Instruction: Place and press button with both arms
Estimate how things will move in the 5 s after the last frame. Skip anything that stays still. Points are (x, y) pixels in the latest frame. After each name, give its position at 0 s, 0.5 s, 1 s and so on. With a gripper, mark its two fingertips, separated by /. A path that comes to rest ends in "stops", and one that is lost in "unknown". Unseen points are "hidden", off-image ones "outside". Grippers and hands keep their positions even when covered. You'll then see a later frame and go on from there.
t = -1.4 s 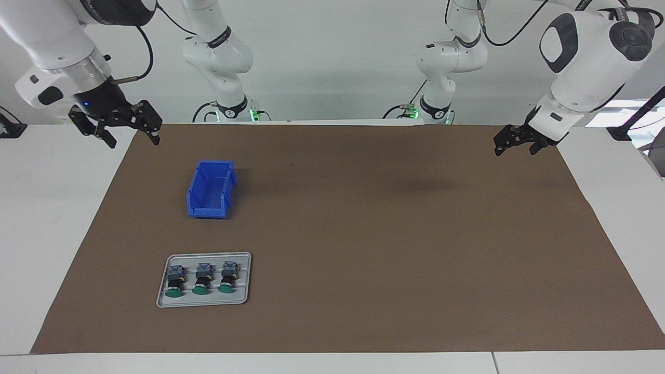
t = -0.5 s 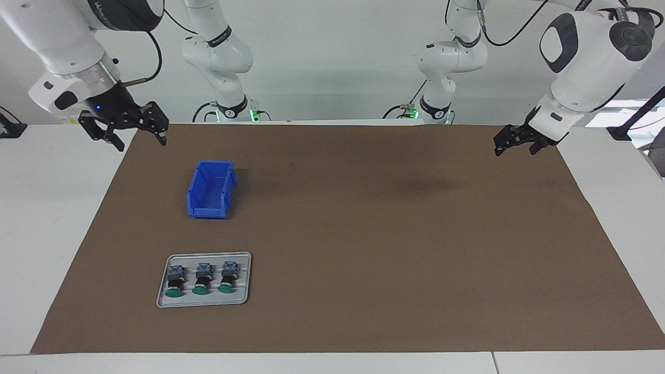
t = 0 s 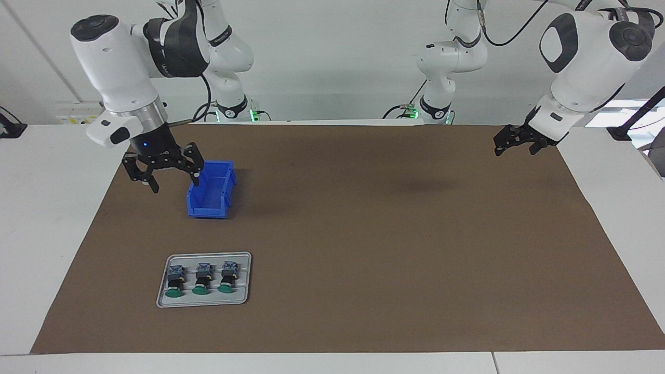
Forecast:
robot's right gripper: (158, 188)/(196, 182) (170, 219)/(204, 214) (177, 230)/(209, 224) (186, 256)/(218, 250) (195, 270)/(227, 265) (216, 282)/(246, 278) (203, 285)/(233, 281) (206, 289)/(236, 285) (215, 290)/(242, 287) (220, 290)/(238, 289) (222, 288)/(236, 286)

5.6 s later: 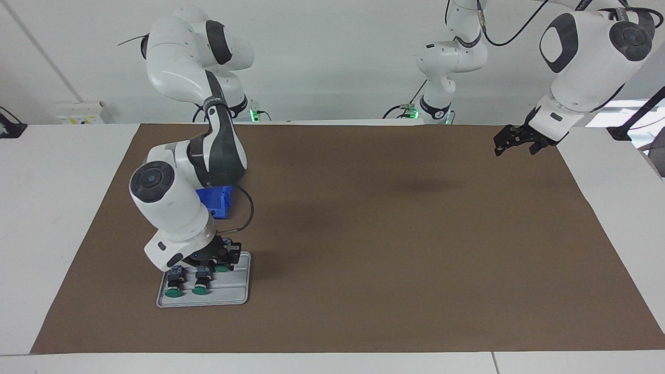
green push button: (223, 257) (265, 238) (290, 229) (314, 219) (342, 196) (346, 193) (342, 193) (337, 200) stops
robot's left gripper: (500, 152)/(532, 150) (500, 152)/(532, 150) (500, 152)/(532, 150) (500, 152)/(532, 150) (500, 152)/(532, 150) (500, 152)/(532, 150) (500, 152)/(532, 150) (500, 152)/(532, 150) (500, 152)/(532, 150) (498, 152)/(530, 151) (484, 159)/(508, 146)
robot's right gripper: (214, 269)/(230, 268) (256, 247)/(271, 249) (275, 238)/(286, 246) (306, 216)/(314, 227) (331, 195)/(336, 206) (337, 193)/(341, 203) (332, 192)/(335, 202) (327, 198)/(329, 209) (326, 192)/(330, 212) (301, 197)/(312, 216) (264, 195)/(284, 209)

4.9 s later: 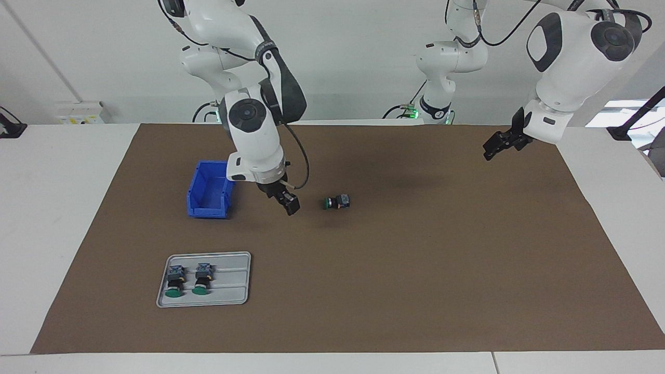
robot's left gripper: (490, 156)/(518, 147) (463, 171)/(471, 147) (402, 198)/(397, 170) (356, 212)/(348, 187) (339, 213)/(331, 190) (336, 212)/(328, 190) (333, 211)/(326, 191) (329, 207)/(326, 197) (331, 212)/(328, 203) (339, 210)/(335, 199) (330, 209)/(326, 198)
robot's right gripper: (272, 197)/(291, 213) (219, 191)/(246, 198) (156, 159)/(187, 163) (132, 136)/(169, 139) stops

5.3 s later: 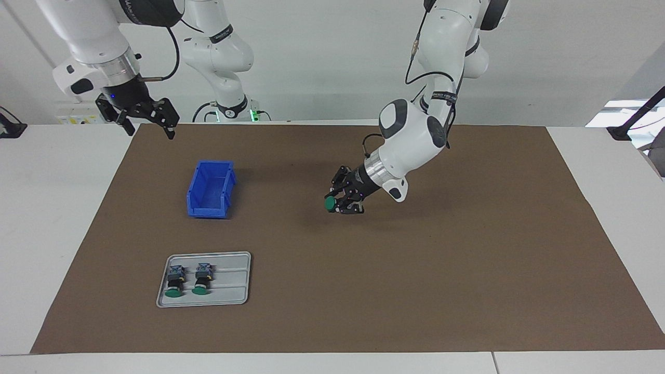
green push button: (336, 206) (337, 199) (337, 199) (338, 197) (341, 203) (339, 212) (338, 218) (338, 219) (339, 223) stops
robot's left gripper: (331, 211)/(328, 200) (332, 204)/(330, 193) (332, 204)/(331, 193) (335, 202)/(334, 191) (339, 208)/(338, 196) (333, 216)/(333, 204) (333, 221)/(333, 209) (334, 222)/(334, 211) (334, 225)/(334, 214) (338, 229)/(338, 212) (344, 231)/(345, 206)

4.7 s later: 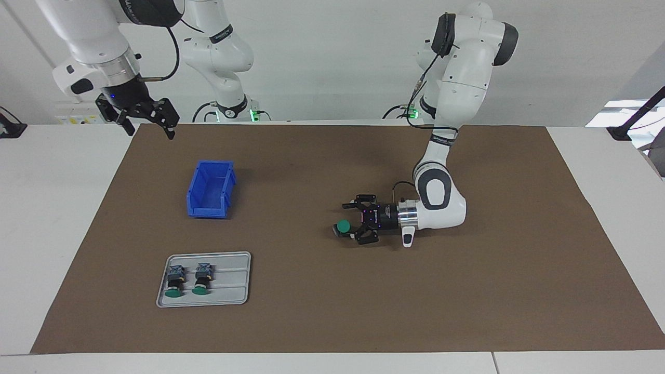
robot's left gripper: (343, 234)/(343, 208) (343, 228)/(345, 202) (351, 216)/(357, 192) (344, 208)/(359, 188) (332, 197)/(353, 182) (344, 203)/(361, 192) (340, 205)/(342, 204) (344, 216)/(344, 216) (338, 218)/(339, 218) stops

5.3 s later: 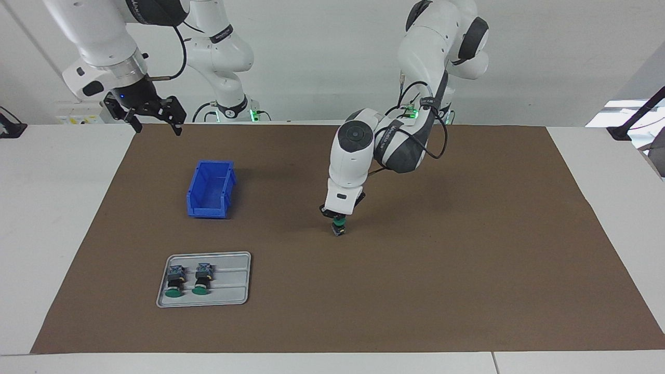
robot's left gripper: (338, 217)/(342, 216) (354, 215)/(369, 206) (419, 202)/(441, 184) (497, 171)/(525, 161) (503, 155)/(534, 150) (501, 154)/(534, 151) (493, 153)/(526, 151) stops
robot's right gripper: (141, 130)/(178, 133) (151, 136)/(187, 137) (184, 161)/(220, 160) (248, 178)/(281, 172) (281, 200)/(313, 192) (301, 214)/(330, 207) (315, 220)/(343, 213) (311, 218)/(340, 213) (321, 216)/(349, 210) (330, 225)/(357, 219) (329, 227)/(348, 224)

